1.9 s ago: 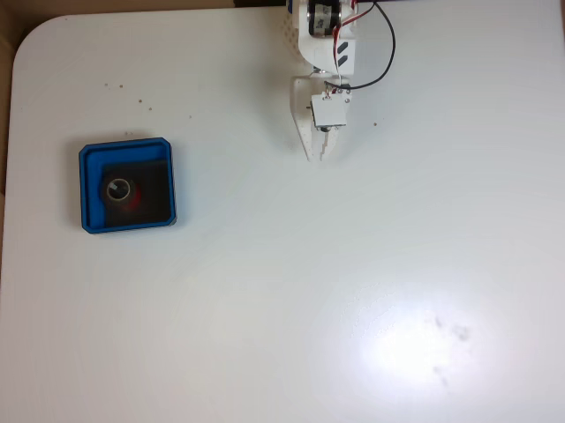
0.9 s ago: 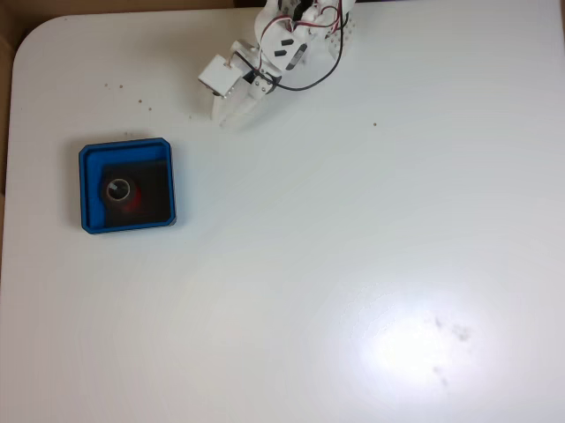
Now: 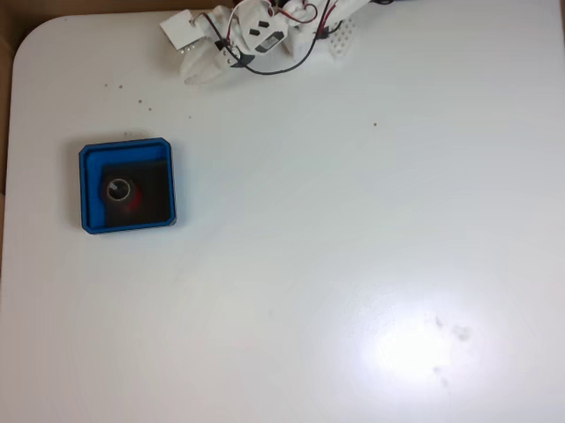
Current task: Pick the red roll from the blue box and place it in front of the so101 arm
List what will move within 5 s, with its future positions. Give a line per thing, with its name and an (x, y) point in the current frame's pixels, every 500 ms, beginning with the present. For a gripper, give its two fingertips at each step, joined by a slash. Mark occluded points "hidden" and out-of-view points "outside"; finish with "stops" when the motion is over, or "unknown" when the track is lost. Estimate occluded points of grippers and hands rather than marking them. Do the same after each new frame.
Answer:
gripper: (176, 73)/(176, 73) (155, 64)/(155, 64) (112, 97)/(112, 97) (88, 152)/(88, 152) (99, 162)/(100, 171) (104, 180)/(106, 198) (113, 190)/(115, 208) (119, 191)/(122, 209) (124, 191)/(126, 209) (124, 191)/(126, 209) (124, 190)/(124, 190)

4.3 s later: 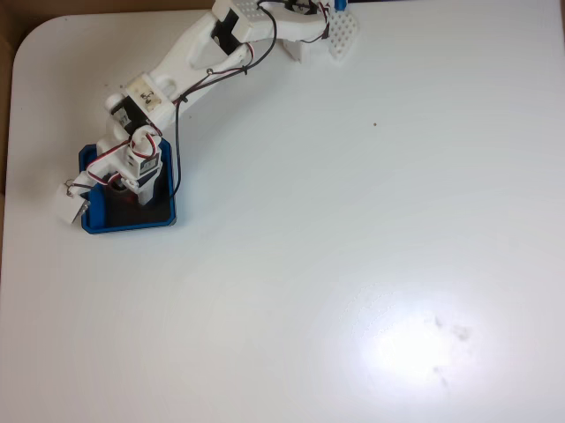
red tape roll: (121, 187) (120, 184) (119, 181) (90, 169) (209, 177) (296, 170) (325, 166) (329, 168) (329, 172) stops
gripper: (124, 191)/(126, 209) (124, 190)/(124, 191) (124, 190)/(124, 190) (84, 177)/(84, 177) (206, 190)/(206, 190) (316, 178)/(316, 178) (345, 174)/(346, 174) (343, 173)/(343, 173) (345, 180)/(345, 180) (345, 180)/(345, 180) (344, 181)/(353, 183)

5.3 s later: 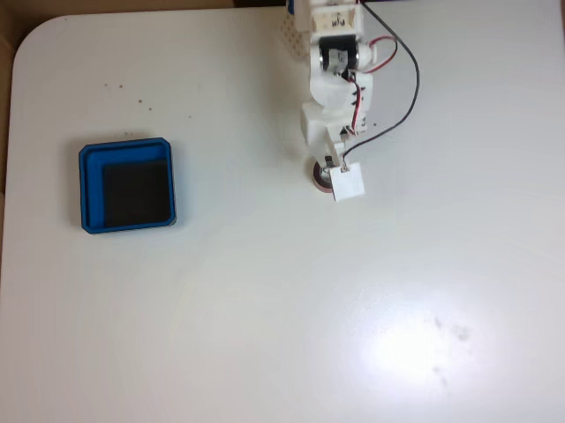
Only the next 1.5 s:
gripper: (331, 177)/(339, 180) (329, 152)/(338, 153) (328, 166)/(337, 166) (329, 166)/(337, 166)

